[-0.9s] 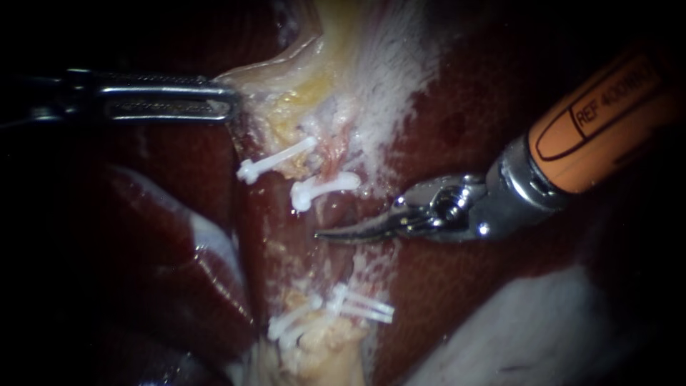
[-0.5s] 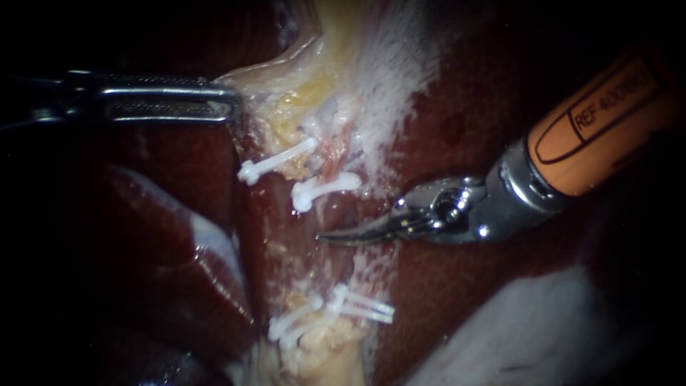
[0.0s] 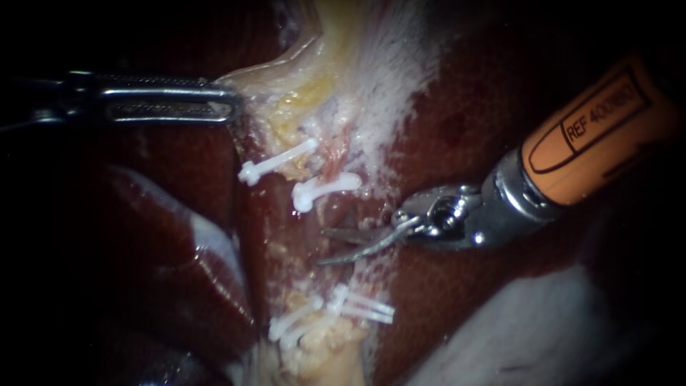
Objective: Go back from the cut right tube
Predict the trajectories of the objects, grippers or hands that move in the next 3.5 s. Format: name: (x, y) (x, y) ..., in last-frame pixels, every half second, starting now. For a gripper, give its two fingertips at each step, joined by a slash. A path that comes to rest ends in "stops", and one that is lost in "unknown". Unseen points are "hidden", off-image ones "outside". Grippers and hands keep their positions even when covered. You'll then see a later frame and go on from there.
gallbladder neck with white clips: (304, 114) (304, 115) (303, 115) (302, 116) (302, 117) (314, 123) (326, 131) (327, 132)
left gripper: (239, 101)/(237, 114) (238, 102)/(235, 115) (235, 103)/(233, 116) (234, 104)/(232, 117) (235, 106)/(233, 119) (260, 130)/(258, 142) (289, 154)/(287, 166) (292, 155)/(289, 167)
right gripper: (322, 233)/(317, 263) (332, 229)/(329, 263) (358, 226)/(365, 265) (392, 203)/(408, 251) (417, 179)/(437, 234) (420, 178)/(439, 233) (418, 182)/(437, 237) (417, 183)/(436, 238)

